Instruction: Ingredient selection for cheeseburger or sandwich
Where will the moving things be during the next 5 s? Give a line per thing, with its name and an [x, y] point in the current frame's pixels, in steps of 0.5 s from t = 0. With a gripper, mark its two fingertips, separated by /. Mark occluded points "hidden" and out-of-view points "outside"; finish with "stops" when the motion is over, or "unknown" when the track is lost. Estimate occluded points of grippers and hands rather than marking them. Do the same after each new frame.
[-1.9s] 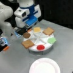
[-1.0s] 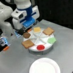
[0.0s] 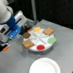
gripper: [15, 38]/[23, 30] [11, 42]/[17, 33] [13, 44]/[17, 35] [18, 48]/[20, 39] [19, 48]/[20, 39] [19, 48]/[20, 40] [21, 50]/[22, 42] [21, 50]/[22, 42] [21, 49]/[22, 43] [21, 46]/[21, 46] [21, 46]/[21, 46]

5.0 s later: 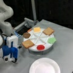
gripper: [21, 46]/[21, 46] [21, 48]/[22, 44] [22, 50]/[23, 42] [23, 50]/[24, 41] [24, 51]/[25, 42] [26, 51]/[27, 42] [24, 50]/[25, 42] [23, 50]/[24, 42] [24, 49]/[25, 41] [24, 49]/[25, 41] [25, 48]/[26, 42]

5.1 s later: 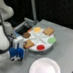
bread slice: [28, 44] [28, 44] [28, 44] [26, 43] [26, 44] [26, 46] [31, 51] [38, 59] [43, 66] [44, 70] [45, 70]
gripper: [26, 48]/[27, 43] [27, 45]/[27, 45] [26, 46]/[27, 45] [25, 45]/[25, 44] [24, 45]/[24, 44] [23, 48]/[23, 47] [28, 51]/[29, 50] [37, 59]/[37, 58] [42, 67]/[42, 66] [44, 71]/[44, 69] [44, 71]/[44, 70]

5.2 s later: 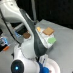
gripper: [44, 71]/[45, 69] [44, 72]/[45, 68] outside/[46, 65] outside/[45, 65] outside/[44, 61] [38, 68]/[43, 56] [33, 61]/[40, 49] [32, 48]/[39, 39] [31, 41]/[39, 34] [32, 38]/[39, 32] [33, 36]/[40, 30]

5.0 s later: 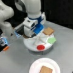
gripper: [33, 36]/[40, 30] [35, 33]/[41, 28] [34, 36]/[40, 30] [34, 38]/[40, 32] [33, 39]/[39, 33] [33, 39]/[39, 34] [34, 39]/[40, 34] [35, 40]/[41, 34] [35, 40]/[41, 34] [35, 39]/[40, 34] [34, 38]/[40, 33]

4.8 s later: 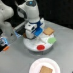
brown burger patty: [27, 35] [27, 35] [27, 35] [27, 35] [27, 35] [27, 35] [26, 35] [26, 36] [26, 37] [25, 38] [25, 39]
bread slice: [48, 31] [48, 31] [48, 31] [48, 31] [48, 31] [48, 31] [48, 31] [48, 31] [47, 30] [46, 30] [45, 29]
green lettuce leaf: [52, 40] [52, 40] [52, 40] [52, 40] [52, 41] [52, 41] [52, 41] [52, 40] [52, 39] [52, 38] [52, 37]
red tomato slice: [41, 48] [41, 48] [41, 48] [41, 48] [41, 48] [41, 48] [40, 48] [41, 47] [43, 47] [44, 46] [45, 46]
gripper: [34, 38]/[40, 33] [34, 38]/[41, 33] [34, 38]/[42, 33] [35, 38]/[42, 34] [35, 39]/[42, 35] [35, 40]/[42, 36] [35, 40]/[42, 36] [35, 40]/[41, 36] [35, 41]/[41, 36] [36, 41]/[40, 36] [36, 41]/[40, 36]

